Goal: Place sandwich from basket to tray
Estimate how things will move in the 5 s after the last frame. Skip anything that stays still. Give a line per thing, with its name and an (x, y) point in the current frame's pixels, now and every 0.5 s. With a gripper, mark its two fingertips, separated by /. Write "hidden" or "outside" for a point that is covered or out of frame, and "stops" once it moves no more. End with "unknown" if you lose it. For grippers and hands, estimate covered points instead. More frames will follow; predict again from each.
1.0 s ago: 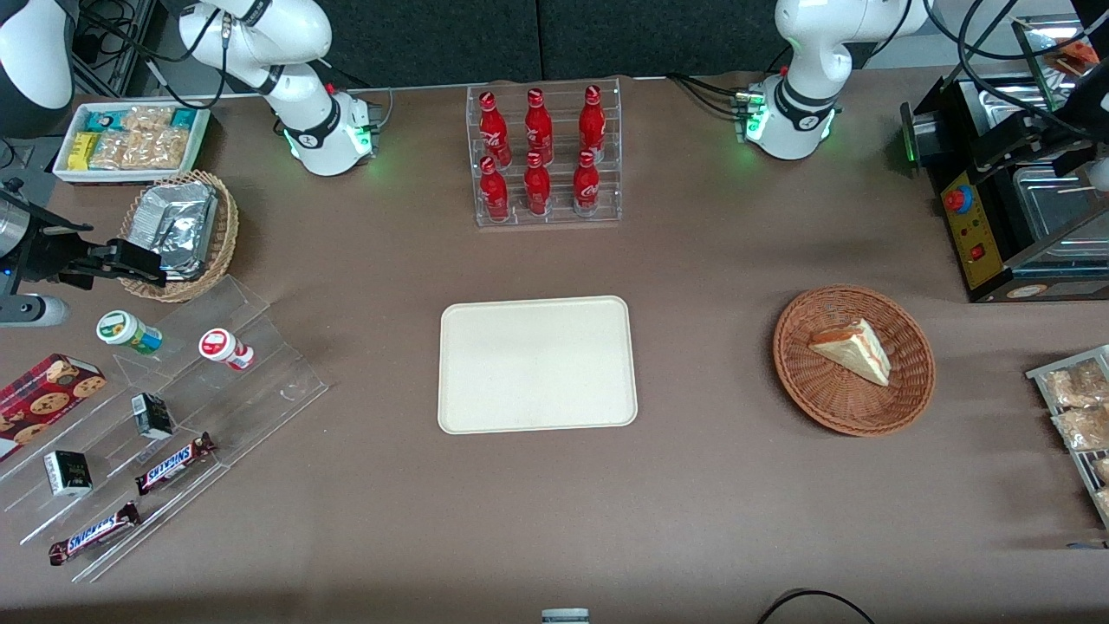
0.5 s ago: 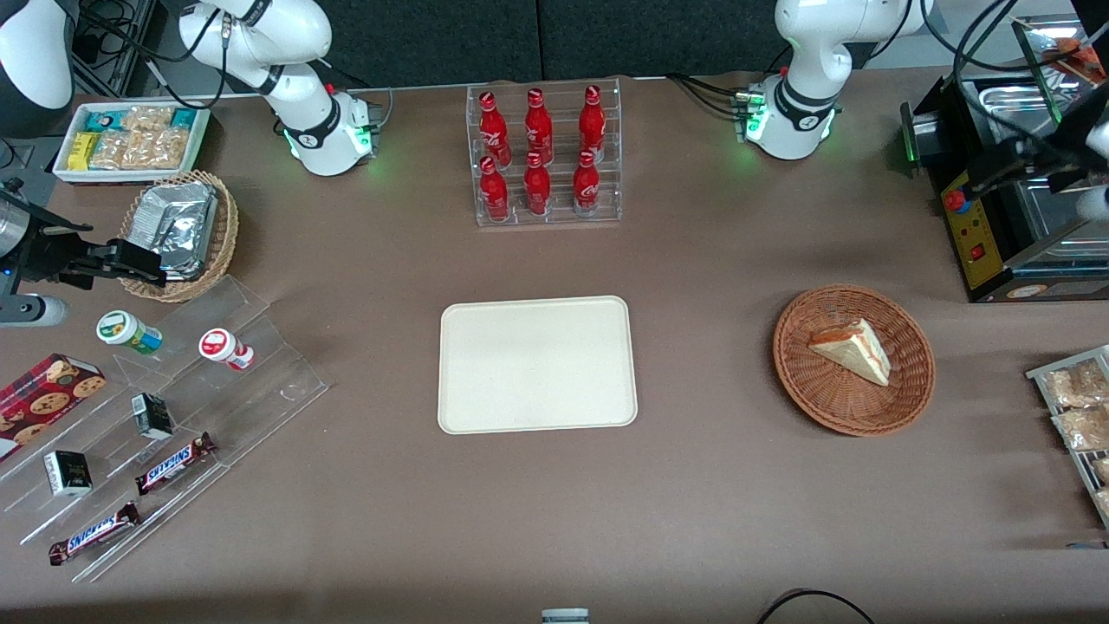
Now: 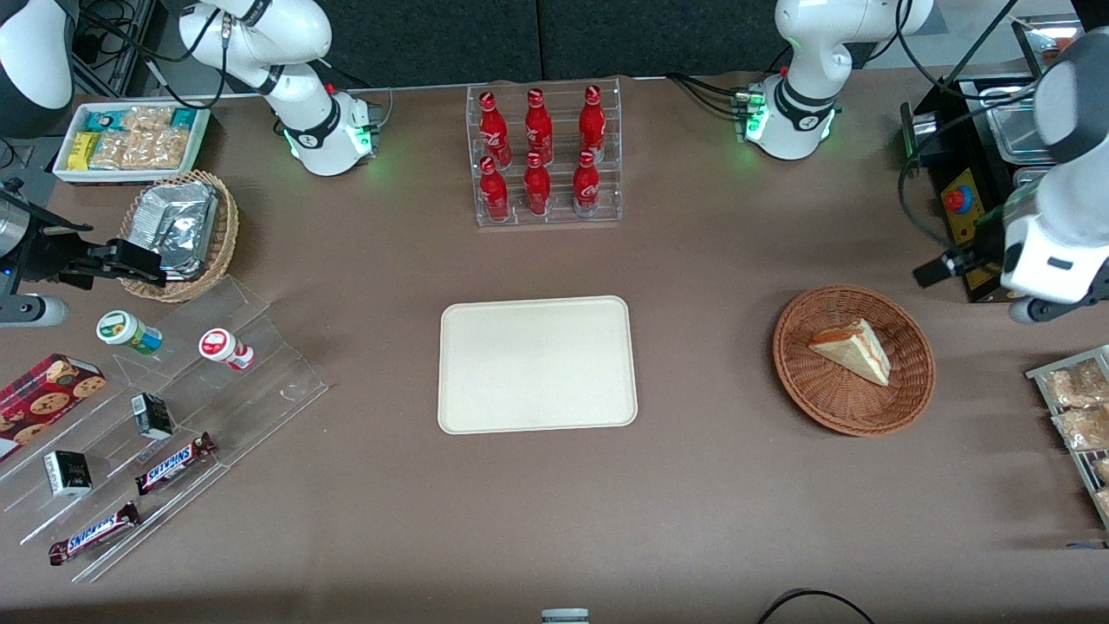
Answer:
triangular sandwich: (854, 350) (854, 350) (854, 350) (854, 350) (854, 350) (854, 350) (849, 357) (836, 333) (743, 307) (629, 316) (580, 334)
gripper: (924, 274)/(983, 249) (881, 335)/(908, 294) (871, 348)/(889, 307) (860, 352)/(875, 314) (853, 351)/(867, 313) (854, 349)/(859, 332) (852, 349)/(853, 343) (836, 320)/(841, 313) (739, 282)/(746, 277) (617, 282)/(625, 279) (568, 306)/(575, 305)

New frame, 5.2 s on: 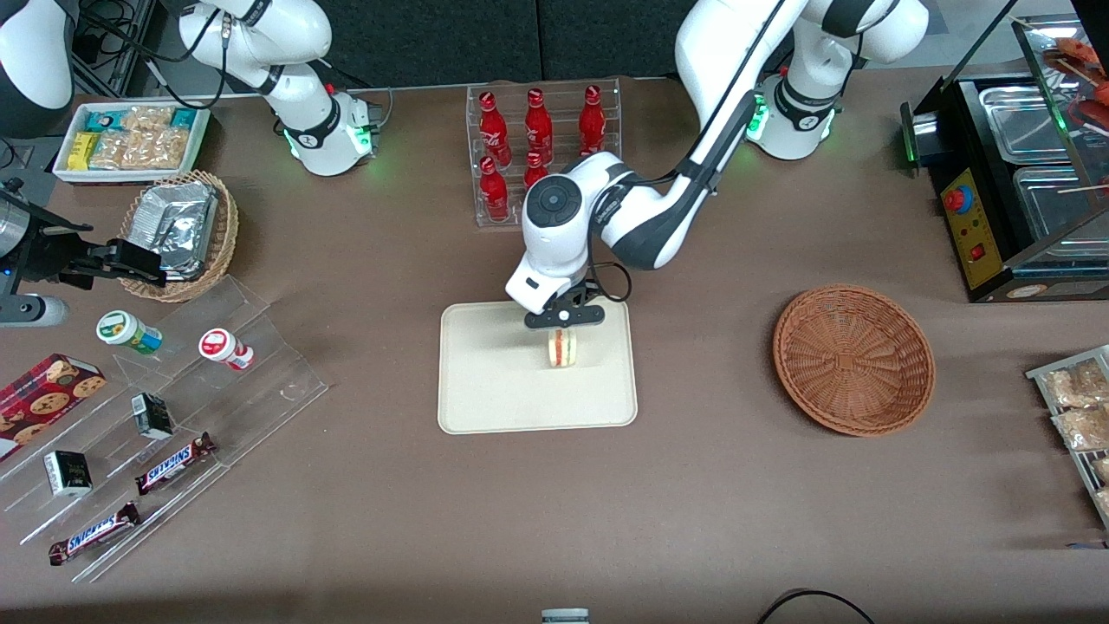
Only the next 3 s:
gripper: (559, 312)/(566, 311) (550, 324)/(557, 323) (545, 334)/(552, 334) (541, 336)/(561, 335) (530, 320)/(582, 314) (654, 271)/(718, 254) (818, 200)/(892, 183)

